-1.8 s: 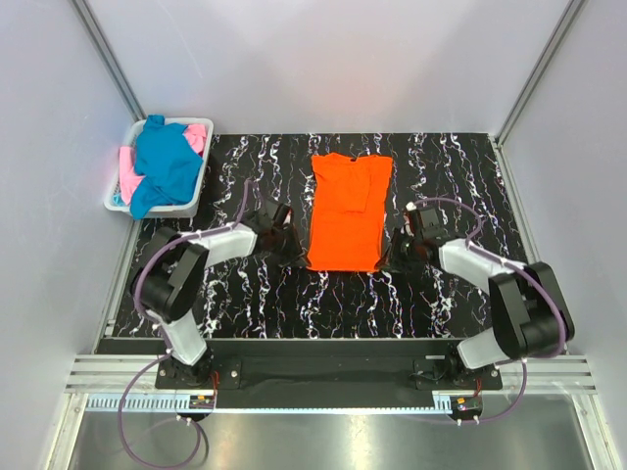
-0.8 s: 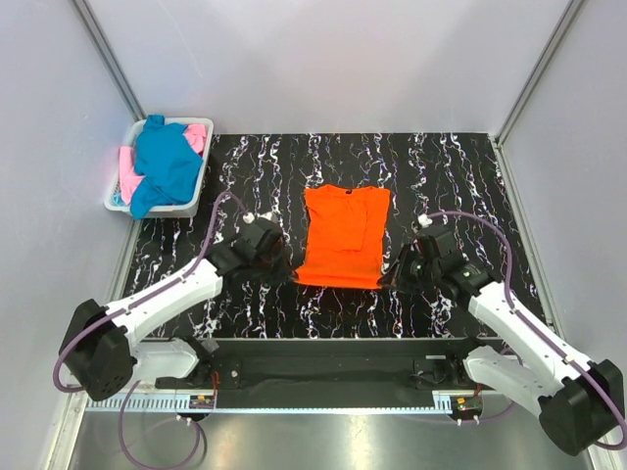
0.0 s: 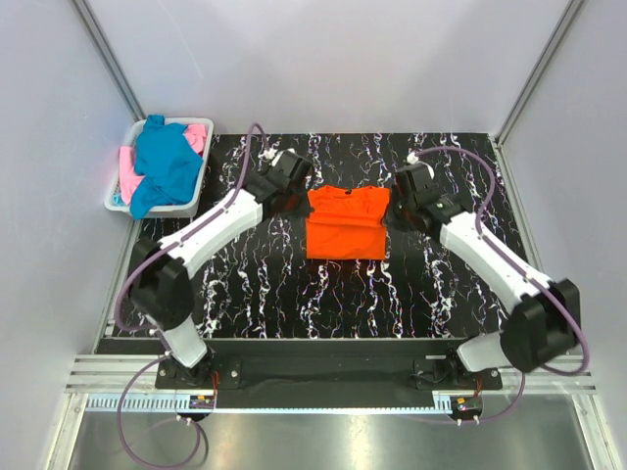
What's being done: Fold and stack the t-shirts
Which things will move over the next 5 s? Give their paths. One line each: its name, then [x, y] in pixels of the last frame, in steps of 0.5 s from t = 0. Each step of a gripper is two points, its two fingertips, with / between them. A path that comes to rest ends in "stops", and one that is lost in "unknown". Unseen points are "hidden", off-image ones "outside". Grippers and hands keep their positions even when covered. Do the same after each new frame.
orange t-shirt: [346, 222] [350, 214] [352, 211] [353, 211] [353, 211] [357, 209] [362, 208] [366, 207] [363, 210] [359, 213] [355, 217]
robot's left gripper: [306, 214]/[306, 214] [307, 183]/[321, 179] [284, 189]/[307, 181] [301, 178]/[320, 169] [327, 203]/[347, 197] [326, 201]/[346, 195] [318, 207]/[338, 202] [314, 213]/[335, 211] [308, 223]/[329, 221] [305, 227]/[325, 226] [298, 229]/[321, 228]
robot's right gripper: [385, 222]/[385, 222] [381, 193]/[382, 193] [390, 176]/[397, 179] [372, 190]/[379, 192] [359, 200]/[366, 202] [355, 194]/[362, 196] [373, 191]/[379, 193] [375, 190]/[380, 192] [373, 190]/[378, 192] [388, 178]/[393, 180] [394, 182]/[400, 184]

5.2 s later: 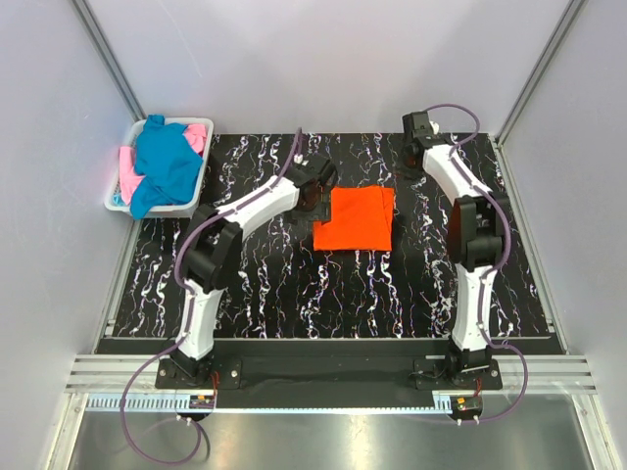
orange t-shirt: [353, 218] [353, 219] [354, 219] [353, 220] [350, 220] [343, 219] [334, 211] stops
robot's left gripper: [298, 223]/[321, 222] [314, 196]/[334, 193] [321, 205]/[336, 201] [315, 204]/[332, 201] [306, 203]/[324, 200] [296, 202]/[313, 198] [279, 175]/[299, 171] [275, 200]/[295, 194] [271, 212]/[288, 203] stops
robot's right gripper: [398, 175]/[404, 177] [377, 215]/[383, 217] [371, 228]/[377, 229] [370, 245]/[376, 246] [371, 248]/[375, 249] [371, 250]/[376, 252] [379, 260]/[384, 262] [367, 212]/[380, 215] [371, 191]/[387, 197] [360, 187]/[375, 194] [361, 190]/[377, 197]

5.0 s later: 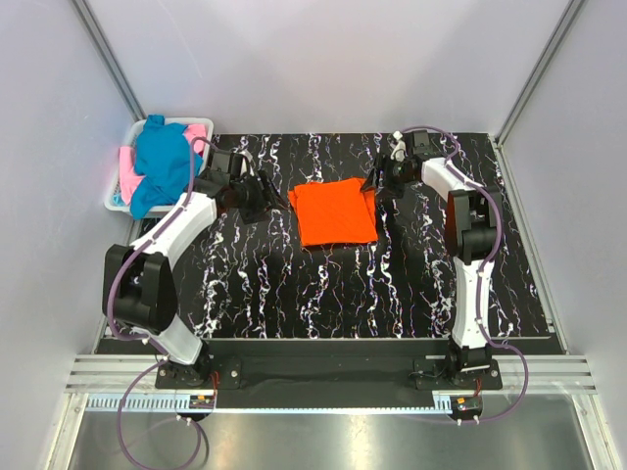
orange t-shirt: [334, 211] [333, 212] [328, 214] [331, 212] [358, 198] [403, 176] [442, 164] [470, 160] [482, 161] stops
robot's left gripper: [269, 217]/[287, 207] [267, 218]/[285, 208] [264, 216]/[281, 206] [259, 214]/[276, 203] [253, 213]/[271, 203] [250, 223]/[268, 213] [250, 227]/[269, 217] [251, 227]/[270, 218] [252, 229]/[271, 219] [254, 229]/[272, 220] [247, 230]/[270, 220]
robot's right gripper: [361, 190]/[377, 197] [359, 196]/[373, 203] [349, 204]/[361, 209] [358, 212]/[358, 212] [385, 183]/[385, 183] [437, 167]/[437, 167] [481, 153]/[481, 153] [496, 154]/[496, 154] [505, 149]/[519, 152] [498, 155]/[512, 157] [444, 137]/[462, 141]

